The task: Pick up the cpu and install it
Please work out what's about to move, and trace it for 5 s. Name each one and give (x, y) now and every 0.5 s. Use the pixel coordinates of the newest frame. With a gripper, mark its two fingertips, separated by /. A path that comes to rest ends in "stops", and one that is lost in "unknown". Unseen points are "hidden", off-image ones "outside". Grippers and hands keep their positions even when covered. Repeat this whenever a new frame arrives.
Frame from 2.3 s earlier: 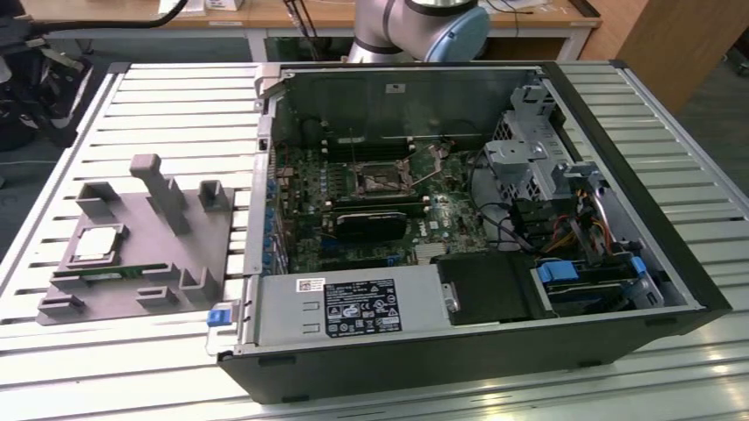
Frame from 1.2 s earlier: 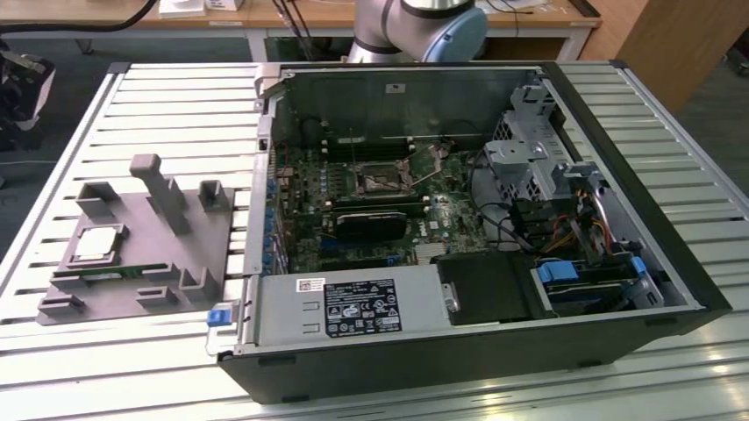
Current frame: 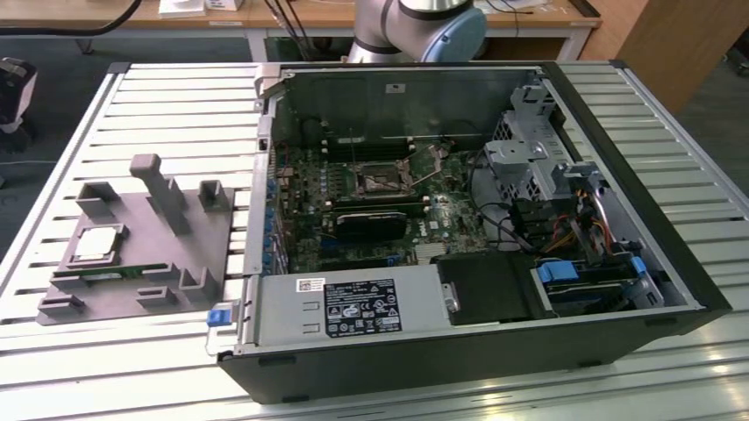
gripper: (34, 188)/(33, 188) (35, 190)/(34, 190) (36, 191)/(35, 191) (37, 192)/(36, 192) (39, 194)/(39, 194) (41, 197)/(41, 197) (45, 201)/(42, 201) (57, 204)/(33, 204) (68, 204)/(25, 205) (76, 206)/(17, 207) (81, 210)/(15, 212)

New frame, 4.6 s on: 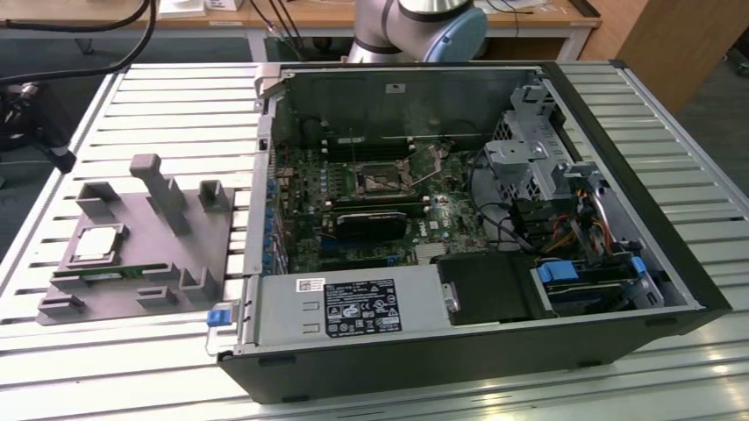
gripper: (77, 206)/(16, 208) (82, 212)/(15, 213) (85, 217)/(19, 221) (90, 221)/(24, 226) (93, 224)/(28, 229) (95, 226)/(30, 231) (96, 228)/(33, 233) (98, 230)/(35, 235) (100, 232)/(37, 236) stops

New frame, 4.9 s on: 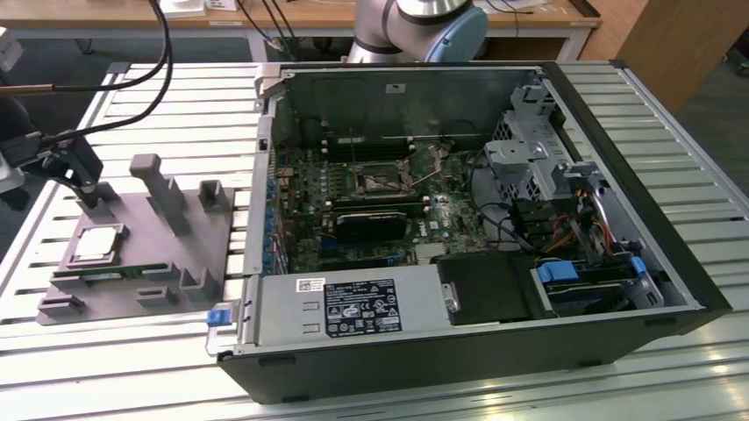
gripper: (103, 235)/(41, 240) (105, 237)/(43, 242) (106, 238)/(45, 243) (107, 240)/(46, 245) (109, 242)/(48, 247) (110, 243)/(50, 248) (111, 244)/(51, 249) (112, 245)/(53, 251) (113, 247)/(54, 252) (115, 254)/(56, 260) (117, 256)/(59, 262)

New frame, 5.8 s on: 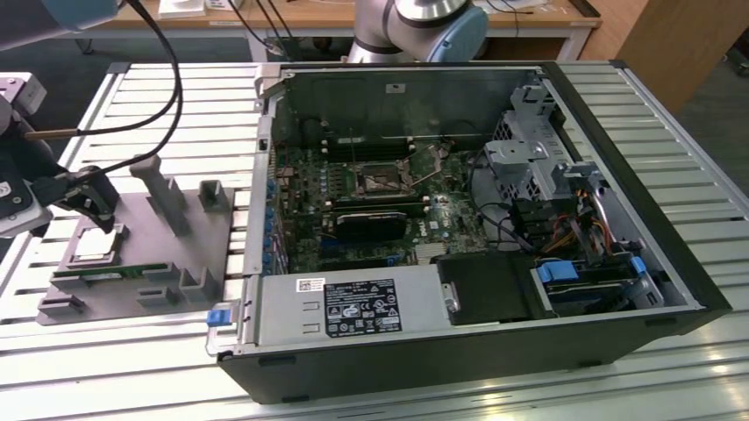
gripper: (118, 257)/(60, 263) (119, 258)/(60, 263) (119, 258)/(61, 263) (120, 259)/(64, 262) (123, 261)/(67, 263) (125, 262)/(69, 265) (125, 263)/(70, 266) (126, 264)/(72, 267) (125, 265)/(75, 269) (124, 267)/(81, 271) (125, 269)/(82, 272)

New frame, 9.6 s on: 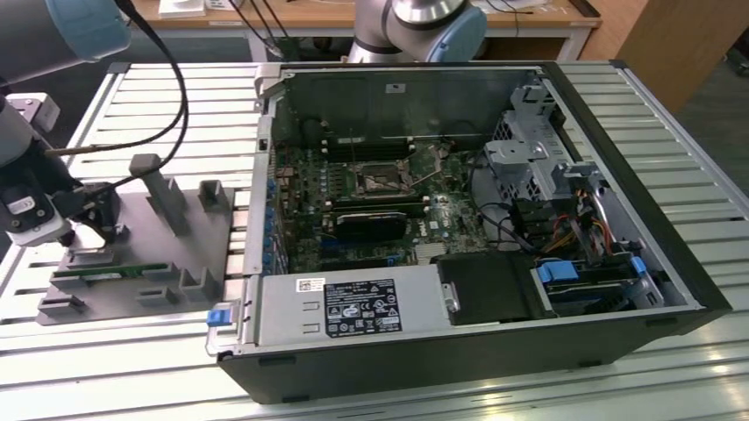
silver square CPU: (89, 237) (82, 231) (79, 228) (77, 225) (74, 223) (72, 220) (70, 218) (68, 215) (66, 213) stops
gripper: (120, 266)/(85, 270) (115, 261)/(79, 265) (112, 258)/(76, 262) (110, 256)/(74, 260) (108, 254)/(72, 258) (106, 252)/(69, 256) (103, 250)/(67, 254) (102, 248)/(65, 252) (99, 246)/(62, 250) stops

